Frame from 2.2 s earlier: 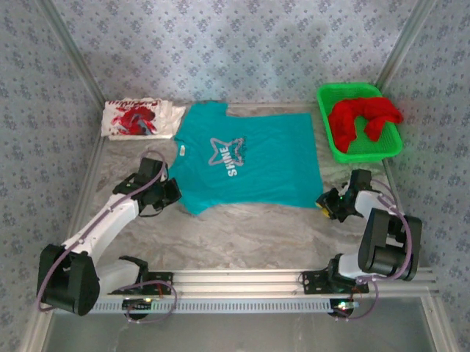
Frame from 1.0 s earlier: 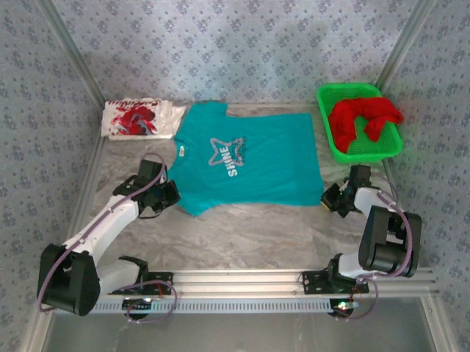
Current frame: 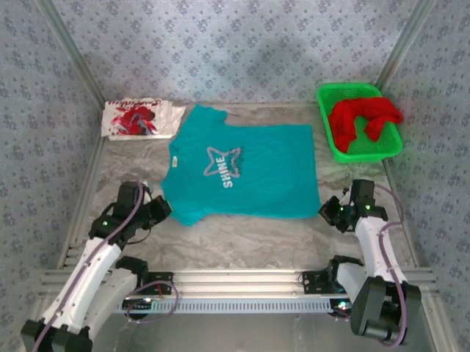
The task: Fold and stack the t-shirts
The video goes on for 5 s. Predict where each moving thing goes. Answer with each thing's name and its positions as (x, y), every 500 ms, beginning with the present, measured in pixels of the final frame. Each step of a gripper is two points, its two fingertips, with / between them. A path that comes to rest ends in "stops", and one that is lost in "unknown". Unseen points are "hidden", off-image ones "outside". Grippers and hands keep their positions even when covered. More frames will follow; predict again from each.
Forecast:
teal t-shirt: (238, 169) (238, 166) (239, 160) stops
robot's left gripper: (166, 202)/(166, 202) (170, 188)/(170, 188) (172, 169)/(172, 169) (173, 162)/(173, 162) (173, 155)/(173, 155) (175, 155)/(175, 155) (175, 156)/(175, 156) (168, 146)/(176, 140) (180, 164)/(183, 162) (183, 175)/(191, 169) (190, 174)/(191, 173)
robot's right gripper: (322, 210)/(323, 210) (324, 196)/(325, 197) (323, 180)/(324, 180) (322, 175)/(323, 175) (320, 166)/(320, 167) (317, 164)/(318, 165) (317, 159)/(317, 160) (316, 144)/(322, 149) (288, 164)/(288, 164) (281, 171)/(281, 172) (281, 173)/(281, 173)

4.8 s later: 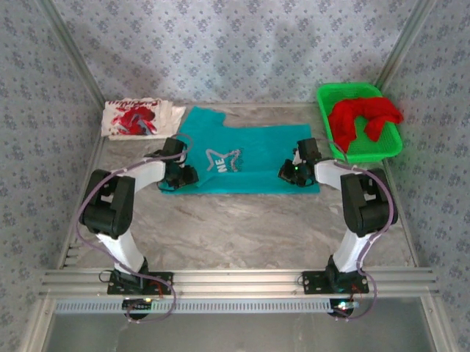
teal t-shirt: (239, 157) (239, 155) (239, 155) (239, 155) (239, 155) (239, 155) (239, 155) (239, 155) (239, 155) (239, 163) (245, 181)
robot's left gripper: (186, 179)/(193, 174) (190, 168)/(192, 166) (187, 169)/(193, 165) (191, 168)/(191, 168) (192, 165)/(192, 165) (194, 159)/(195, 159) (205, 141)/(206, 140) (199, 136)/(203, 132) (174, 170)/(176, 167) (174, 178)/(176, 177) (181, 210)/(183, 208)
robot's right gripper: (280, 173)/(281, 173) (281, 173)/(281, 173) (280, 173)/(280, 173) (280, 172)/(281, 172) (280, 172)/(280, 172) (280, 172)/(280, 172) (280, 173)/(280, 173) (280, 174)/(281, 175) (286, 172)/(286, 172) (289, 180)/(290, 180) (298, 206)/(299, 206)

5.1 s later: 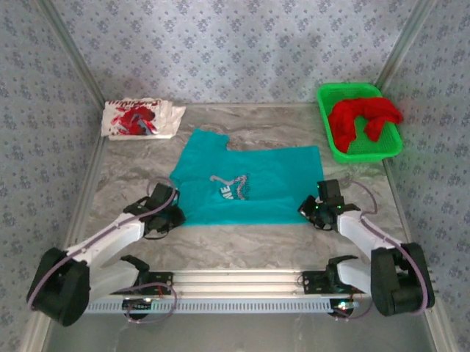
teal t-shirt: (246, 184) (246, 184) (246, 184) (246, 184) (246, 184) (246, 184) (246, 184) (246, 184) (245, 184) (241, 181) (236, 175)
robot's left gripper: (177, 215)/(180, 212) (179, 123)/(185, 118) (194, 121)/(202, 117) (194, 125)/(202, 121) (193, 128)/(201, 124) (187, 126)/(196, 120) (192, 126)/(200, 121) (198, 125)/(199, 124) (191, 127)/(192, 127) (179, 125)/(179, 125) (177, 112)/(177, 112)
robot's right gripper: (302, 207)/(303, 207) (297, 147)/(297, 147) (294, 130)/(302, 134) (292, 144)/(302, 149) (290, 141)/(303, 146) (289, 144)/(304, 149) (289, 144)/(304, 149) (289, 144)/(304, 149) (293, 135)/(307, 139) (294, 136)/(307, 140) (297, 133)/(310, 135)

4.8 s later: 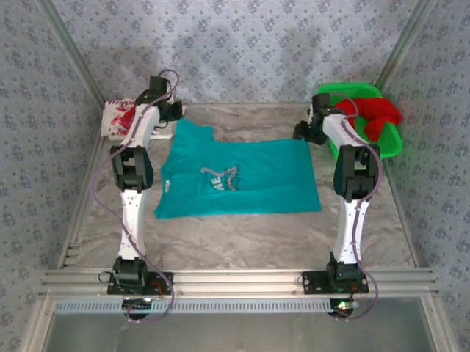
robot's left gripper: (177, 110)/(177, 110) (177, 113)/(177, 113) (177, 113)/(178, 113) (180, 111)/(180, 111) (177, 113)/(178, 113) (175, 114)/(175, 114) (172, 133)/(173, 133) (163, 129)/(163, 129) (156, 152)/(156, 152) (153, 148)/(153, 148) (156, 144)/(156, 144)
robot's right gripper: (299, 134)/(312, 137) (300, 132)/(313, 136) (299, 131)/(306, 134) (300, 132)/(301, 132) (302, 120)/(303, 120) (303, 124)/(303, 124) (305, 129)/(305, 130) (309, 125)/(310, 125) (316, 147)/(316, 147) (318, 143)/(319, 144) (314, 122)/(314, 122)

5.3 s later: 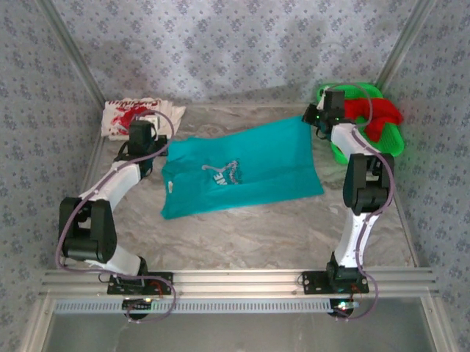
teal t-shirt: (242, 168) (241, 175) (241, 177) stops
robot's left gripper: (156, 134)/(156, 134) (157, 144)/(158, 144) (163, 159)/(163, 159) (163, 164)/(163, 164) (162, 166)/(162, 165) (154, 162)/(165, 156) (177, 151)/(192, 146) (190, 147)/(200, 144) (197, 149)/(197, 149) (199, 155)/(199, 155) (203, 161)/(203, 161)
robot's right gripper: (310, 108)/(311, 109) (308, 127)/(309, 127) (310, 130)/(310, 130) (311, 138)/(311, 138) (313, 138)/(314, 138) (317, 136)/(323, 139) (291, 137)/(291, 137) (290, 140)/(291, 140) stops

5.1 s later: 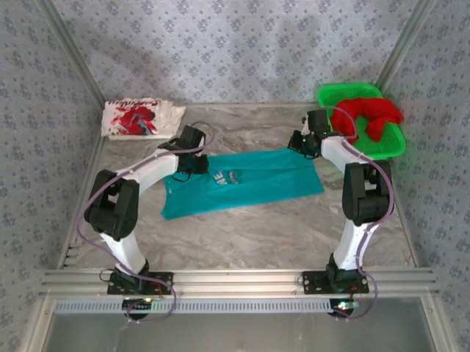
robot's left gripper: (199, 163)/(203, 161) (189, 155)/(197, 152) (196, 155)/(196, 155) (195, 152)/(196, 152) (195, 167)/(196, 167) (204, 172)/(207, 170) (186, 172)/(195, 166) (162, 186)/(173, 177) (169, 187)/(176, 180) (174, 181)/(178, 178) (176, 180)/(176, 180)
robot's right gripper: (293, 141)/(293, 141) (291, 141)/(293, 142) (287, 139)/(295, 142) (287, 139)/(296, 142) (286, 140)/(295, 143) (285, 142)/(294, 145) (278, 145)/(287, 148) (206, 177)/(215, 178) (203, 179)/(213, 181) (205, 177)/(214, 180) (205, 180)/(210, 182)

